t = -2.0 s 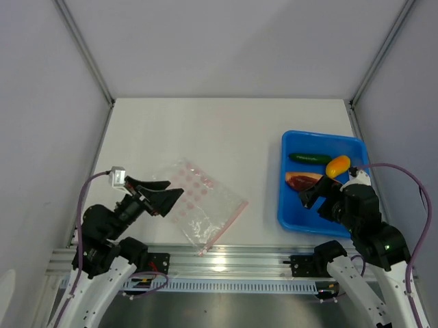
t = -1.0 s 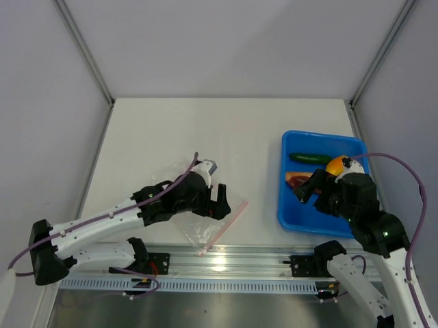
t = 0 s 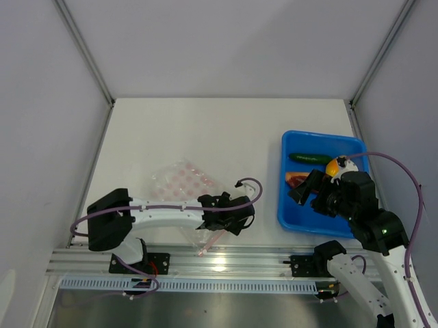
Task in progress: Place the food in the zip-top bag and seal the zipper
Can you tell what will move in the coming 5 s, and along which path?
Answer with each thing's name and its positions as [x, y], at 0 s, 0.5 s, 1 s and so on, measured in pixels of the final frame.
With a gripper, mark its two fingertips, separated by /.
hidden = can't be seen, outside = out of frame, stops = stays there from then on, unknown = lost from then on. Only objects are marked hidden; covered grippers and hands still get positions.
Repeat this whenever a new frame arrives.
clear zip-top bag with pink dots: [198, 204] [198, 204] [198, 204] [197, 203] [195, 201] [192, 199] [189, 198] [191, 197] [205, 197] [219, 193] [223, 192]
robot's left gripper: [224, 216]/[238, 225] [226, 216]/[237, 223] [226, 217]/[233, 222] [221, 216]/[236, 225] [218, 214]/[231, 221] [218, 213]/[223, 216] [217, 214]/[221, 216] [216, 213]/[216, 213] [229, 203]/[229, 203] [245, 190]/[245, 190] [249, 191]/[249, 191]
robot's right gripper: [290, 192]/[310, 200] [290, 192]/[311, 200] [290, 192]/[311, 200] [290, 192]/[311, 200] [289, 193]/[310, 201] [289, 194]/[309, 202] [288, 195]/[309, 203] [288, 195]/[308, 203] [281, 195]/[298, 202] [264, 192]/[275, 196] [253, 191]/[264, 194]

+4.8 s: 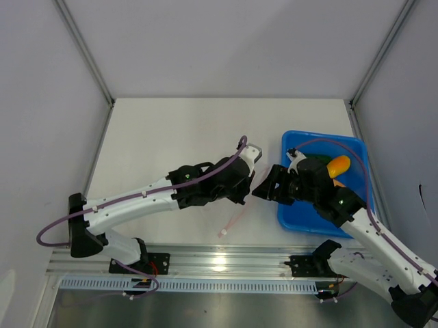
clear zip-top bag with pink dots: [223, 191] [223, 194] [223, 195] [223, 195] [217, 190] [216, 188] [217, 183] [218, 185] stops
robot's left gripper: [248, 191]/[248, 191] [246, 193]/[246, 193] [238, 190]/[244, 194] [242, 198]/[242, 198] [229, 179]/[229, 179] [227, 184]/[227, 184] [228, 175]/[228, 175] [231, 178]/[231, 178] stops
robot's right gripper: [253, 192]/[266, 195] [255, 190]/[255, 190] [254, 188]/[254, 188] [254, 188]/[254, 188] [257, 191]/[257, 191] [252, 188]/[260, 188] [286, 164]/[305, 169] [322, 163]/[336, 178] [303, 166]/[316, 182] [306, 172]/[318, 191] [301, 171]/[311, 190]

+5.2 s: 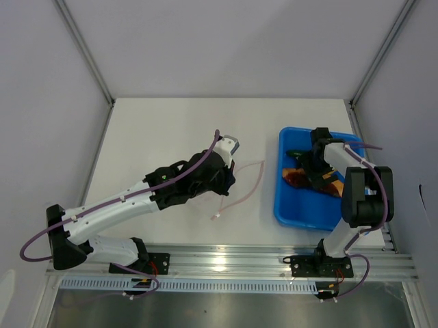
clear zip-top bag with pink dots: [220, 186] [220, 186] [220, 186] [220, 186] [220, 186] [222, 184] [222, 181] [224, 173] [226, 167] [227, 163] [230, 162]
red and orange meat slab: [315, 182] [314, 180] [313, 180] [313, 180] [314, 180] [311, 171] [304, 163] [289, 155] [279, 148] [272, 150] [268, 155]
robot's left gripper: [234, 180]/[234, 180] [235, 180]/[235, 180] [235, 181]/[235, 181] [234, 180]/[234, 180] [234, 180]/[234, 180] [234, 178]/[234, 178] [235, 174]/[235, 174] [238, 163]/[238, 163] [242, 154]/[242, 154] [245, 151]/[245, 151] [246, 146]/[246, 146]
robot's right gripper: [299, 170]/[310, 188] [298, 168]/[311, 186] [297, 155]/[311, 172] [301, 167]/[310, 176] [305, 172]/[305, 172] [307, 158]/[307, 158] [298, 158]/[298, 158] [287, 149]/[287, 149] [281, 140]/[281, 140] [275, 141]/[275, 141] [271, 149]/[271, 149]

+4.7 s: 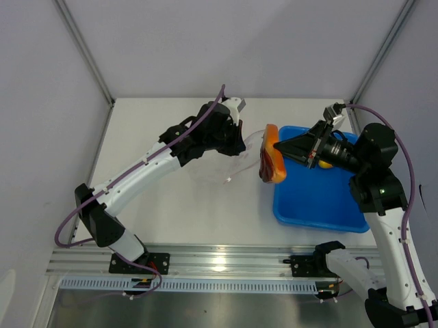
clear zip-top bag with pink dots: [228, 161] [231, 162] [234, 164] [237, 167] [235, 174] [233, 178] [233, 182] [232, 187] stops
red and orange meat slab: [272, 154] [265, 156] [260, 158] [259, 159] [246, 175] [238, 186] [237, 187] [236, 190] stops
robot's left gripper: [244, 148]/[244, 148] [248, 146]/[248, 146] [244, 150]/[244, 150] [247, 156]/[247, 156] [246, 156]/[246, 156] [246, 156]/[246, 156] [245, 163]/[245, 163] [243, 172]/[243, 172] stops
robot's right gripper: [274, 145]/[274, 145] [267, 150]/[267, 150] [261, 148]/[261, 148] [261, 150]/[261, 150] [261, 141]/[267, 154] [276, 138]/[288, 148] [308, 150]/[322, 162] [314, 155]/[327, 168] [319, 160]/[333, 173] [324, 159]/[334, 168] [319, 161]/[329, 168]

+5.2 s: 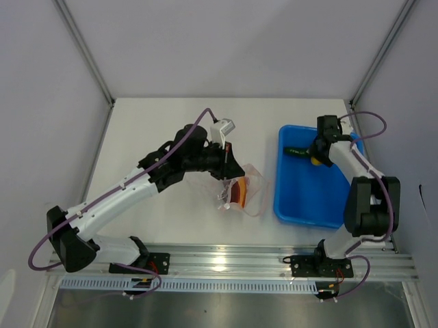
yellow-orange mango: [320, 154] [294, 161] [272, 186] [258, 188] [251, 183] [231, 183] [205, 183] stops
robot's left gripper: [244, 173]/[244, 173] [247, 166]/[247, 166] [249, 164]/[249, 164] [248, 165]/[248, 165] [245, 169]/[245, 169] [245, 169]/[245, 169] [244, 168]/[244, 168] [242, 169]/[242, 169] [242, 172]/[242, 172] stops
robot's right gripper: [314, 155]/[325, 162] [288, 164]/[300, 167] [270, 195]/[279, 193] [254, 197]/[264, 196] [248, 183]/[259, 183] [247, 181]/[264, 180] [289, 141]/[307, 145] [316, 139]/[328, 152] [316, 144]/[323, 158] [314, 144]/[320, 156] [313, 146]/[318, 157]

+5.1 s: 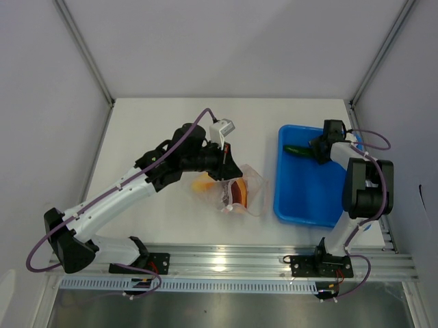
clear zip-top bag with pink dots: [228, 189] [228, 189] [228, 189] [228, 189] [228, 189] [228, 189] [228, 189] [228, 189] [230, 187] [234, 187] [238, 188]
yellow-orange mango: [203, 182] [203, 182] [203, 182] [203, 182] [203, 182] [203, 182] [203, 182] [203, 182] [205, 183] [208, 185] [214, 192]
green cucumber: [304, 152] [303, 153] [301, 158] [300, 162] [298, 163] [298, 163] [297, 163] [301, 161] [297, 152] [291, 147] [274, 154]
robot's right gripper: [312, 147]/[317, 157] [310, 148]/[314, 157] [310, 152]/[314, 159] [313, 156]/[313, 156] [305, 152]/[313, 161] [294, 157]/[305, 164] [295, 158]/[303, 163] [300, 156]/[308, 161] [298, 145]/[307, 149] [287, 139]/[297, 141] [268, 147]/[277, 145]

